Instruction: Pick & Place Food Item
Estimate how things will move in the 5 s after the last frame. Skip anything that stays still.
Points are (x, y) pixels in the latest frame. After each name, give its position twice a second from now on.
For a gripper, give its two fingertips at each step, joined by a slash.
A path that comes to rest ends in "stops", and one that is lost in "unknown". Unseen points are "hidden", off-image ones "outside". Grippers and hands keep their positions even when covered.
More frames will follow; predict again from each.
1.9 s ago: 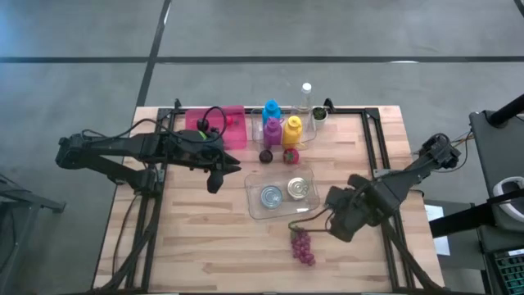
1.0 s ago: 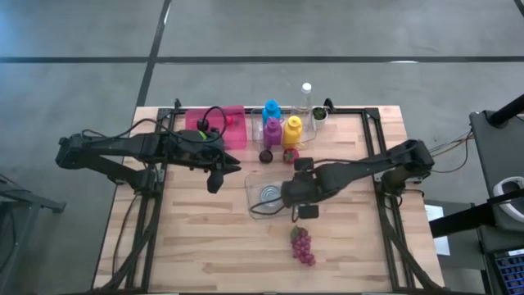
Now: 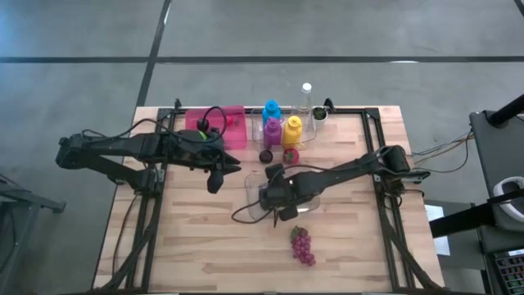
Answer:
robot's left gripper: (240, 164)/(241, 169) (240, 164)/(241, 169) (240, 164)/(241, 169) (240, 164)/(241, 170) (241, 170)/(241, 176) (245, 185)/(244, 192) (242, 190)/(241, 197) stops
robot's right gripper: (274, 193)/(271, 186) (275, 195)/(271, 184) (275, 198)/(271, 183) (279, 197)/(278, 178) (298, 211)/(298, 191) (323, 237)/(319, 218) (310, 255)/(309, 239) (307, 258)/(305, 244) (307, 255)/(305, 244) (308, 256)/(307, 246) (307, 252)/(307, 252)

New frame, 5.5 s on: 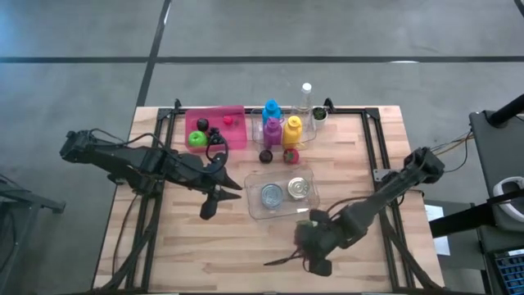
purple grape bunch: (305, 238) (294, 213) (275, 188) (273, 186) (275, 188) (276, 190) (277, 191) (277, 186) (269, 170) (254, 150) (232, 125)
robot's left gripper: (242, 190)/(241, 198) (244, 186)/(242, 201) (259, 191)/(259, 203) (264, 183)/(265, 196) (270, 185)/(271, 196) (271, 188)/(271, 189) (271, 188)/(271, 188) (271, 185)/(271, 185) (268, 173)/(268, 173) (253, 149)/(253, 149) (224, 113)/(224, 113)
robot's right gripper: (307, 248)/(307, 248) (297, 220)/(297, 219) (278, 194)/(278, 194) (277, 191)/(277, 191) (277, 190)/(277, 190) (277, 190)/(277, 190) (276, 191)/(277, 188) (277, 196)/(278, 184) (283, 191)/(285, 175) (301, 176)/(303, 157) (312, 168)/(315, 147)

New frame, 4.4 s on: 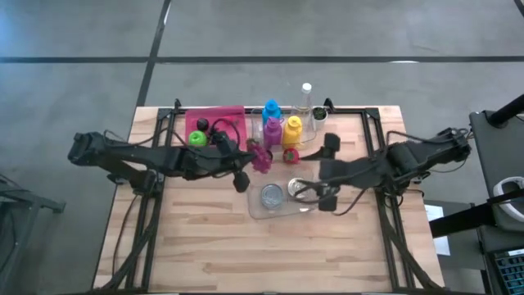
purple grape bunch: (260, 157) (232, 125) hidden hidden hidden (233, 129) stops
clear plastic tray: (282, 193) (282, 193) (282, 193) (282, 193) (282, 193) (282, 194) (282, 194) (287, 201) stops
bluish tin can: (272, 196) (272, 196) (272, 196) (272, 196) (272, 196) (272, 196) (272, 197) (276, 205) stops
robot's left gripper: (258, 156)/(258, 156) (228, 118)/(228, 118) (223, 117)/(223, 117) (220, 119)/(225, 121) (235, 131)/(240, 138) (246, 145)/(251, 153) (253, 164)/(255, 170) (262, 183)/(263, 189) (261, 170)/(264, 175) (263, 160)/(267, 164) (268, 161)/(272, 164)
robot's right gripper: (297, 180)/(299, 161) (313, 169)/(315, 148) stops

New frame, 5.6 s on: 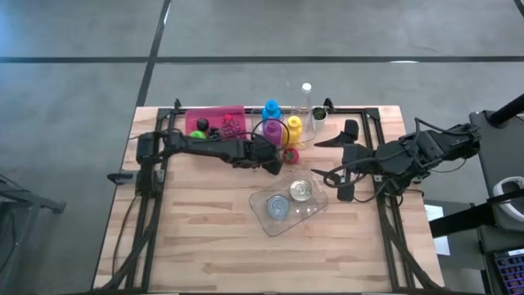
robot's left gripper: (260, 155)/(268, 159) (258, 153)/(275, 160) (257, 154)/(275, 159) (261, 155)/(271, 158) (259, 157)/(269, 160) (251, 155)/(261, 159) (242, 149)/(252, 152) (221, 127)/(233, 129) (213, 118)/(225, 119) (209, 121)/(226, 122) (222, 126)/(238, 131)

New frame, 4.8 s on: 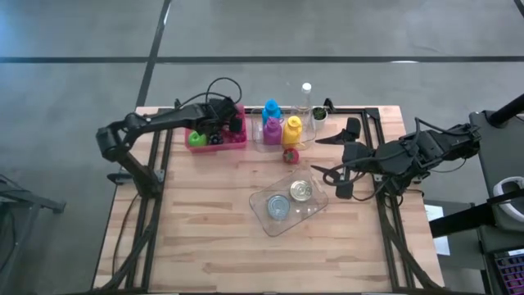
clear plastic tray: (288, 202) (288, 202) (288, 202) (288, 202) (292, 207) (296, 211) stops
bluish tin can: (278, 207) (278, 207) (278, 207) (278, 207) (282, 213) (287, 218) stops
robot's left gripper: (212, 121)/(231, 123) (231, 137)/(246, 144) (256, 150)/(269, 160) (264, 167)/(276, 177) (268, 175)/(279, 186) (271, 176)/(282, 188) (270, 168)/(281, 180) (266, 166)/(273, 181) (248, 154)/(253, 172) (246, 154)/(251, 171) (245, 149)/(252, 166)
robot's right gripper: (312, 165)/(316, 142) (312, 165)/(316, 142) (312, 166)/(316, 142) (312, 165)/(316, 142) (312, 165)/(316, 142) (312, 166)/(316, 141) (312, 166)/(316, 142) (312, 165)/(316, 142) (311, 160)/(317, 142) (320, 157)/(322, 154) (311, 156)/(311, 156)

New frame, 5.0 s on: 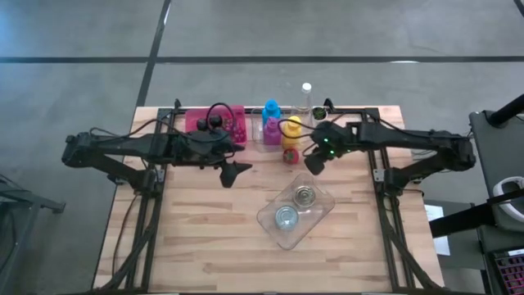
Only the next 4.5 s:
red strawberry: (291, 156) (291, 156) (291, 156) (290, 156) (287, 157) (287, 157) (279, 159) stops
robot's left gripper: (245, 149)/(252, 166) (244, 148)/(252, 164) (244, 148)/(252, 164) (244, 148)/(252, 164) (244, 148)/(252, 164) (244, 148)/(252, 164) (244, 148)/(252, 164) (244, 149)/(252, 164) (250, 153)/(257, 170) (268, 164)/(275, 180)
robot's right gripper: (311, 156)/(311, 156) (305, 156)/(305, 156) (299, 152)/(299, 152) (299, 152)/(299, 152) (292, 158)/(292, 158) (296, 154)/(296, 154) (288, 160)/(288, 160) (281, 157)/(281, 157) (289, 154)/(289, 154) (303, 156)/(303, 156)

